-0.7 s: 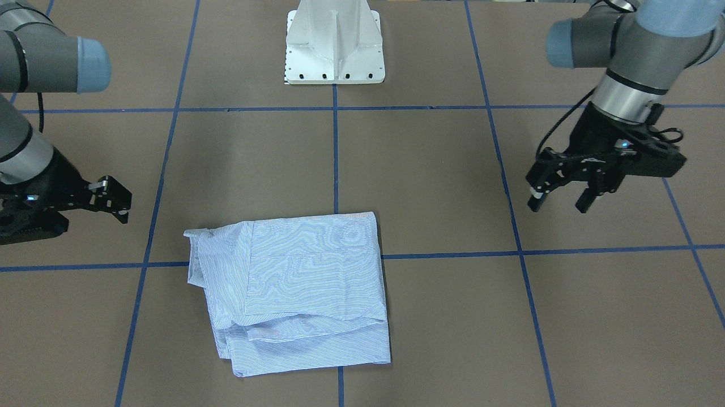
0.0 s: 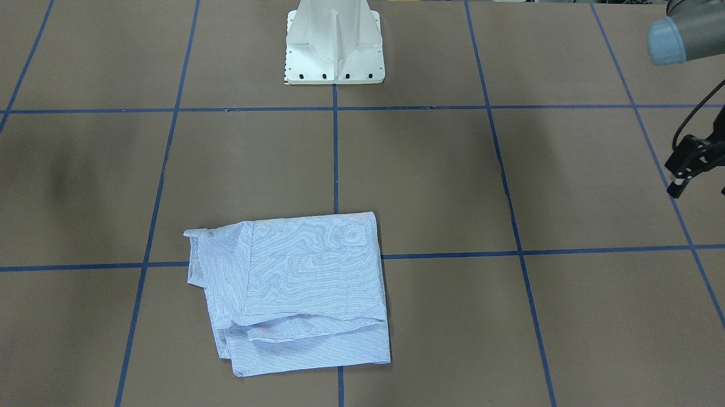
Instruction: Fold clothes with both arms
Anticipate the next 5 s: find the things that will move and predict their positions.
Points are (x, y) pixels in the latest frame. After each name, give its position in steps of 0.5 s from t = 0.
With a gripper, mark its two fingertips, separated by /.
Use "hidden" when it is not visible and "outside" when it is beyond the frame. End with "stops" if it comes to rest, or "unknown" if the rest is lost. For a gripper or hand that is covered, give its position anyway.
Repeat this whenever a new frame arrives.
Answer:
robot's left gripper: outside/(684, 194) outside outside outside outside outside stops

